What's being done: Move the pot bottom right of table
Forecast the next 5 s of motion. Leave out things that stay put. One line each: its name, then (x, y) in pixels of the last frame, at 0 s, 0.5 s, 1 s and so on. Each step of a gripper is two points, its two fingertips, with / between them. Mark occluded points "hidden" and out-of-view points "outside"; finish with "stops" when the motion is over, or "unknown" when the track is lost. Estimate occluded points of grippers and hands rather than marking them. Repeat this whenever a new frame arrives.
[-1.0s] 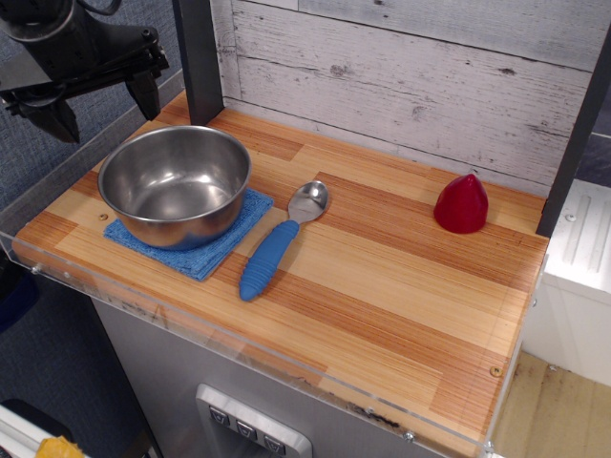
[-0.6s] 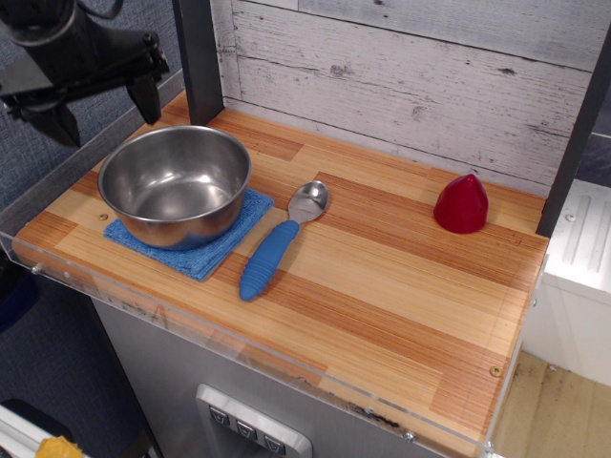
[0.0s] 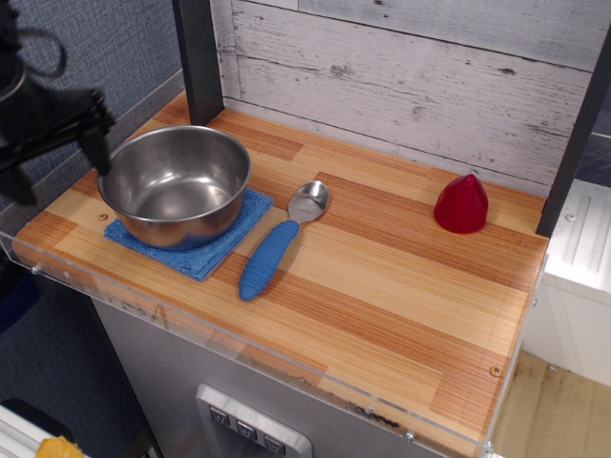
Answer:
steel pot: (176, 186) (173, 186) (175, 186) (168, 186) (162, 187) (158, 166) (215, 128) (341, 185) (412, 253) (433, 293) (435, 302)
black robot gripper: (31, 204)/(105, 173) (38, 227)/(107, 196) (56, 234)/(126, 205) (85, 229)/(118, 214) (96, 224)/(114, 215) (85, 189)/(102, 181) (132, 148)/(148, 141) (249, 197)/(267, 193) (316, 254)/(337, 252) (335, 294)/(359, 293) (329, 307)/(368, 305)

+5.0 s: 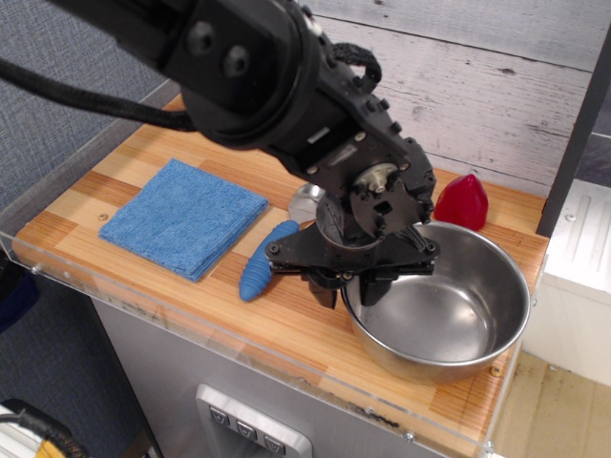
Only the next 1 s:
black robot gripper: (329, 307)/(368, 305) (308, 278)/(375, 273) (287, 248)/(381, 240)

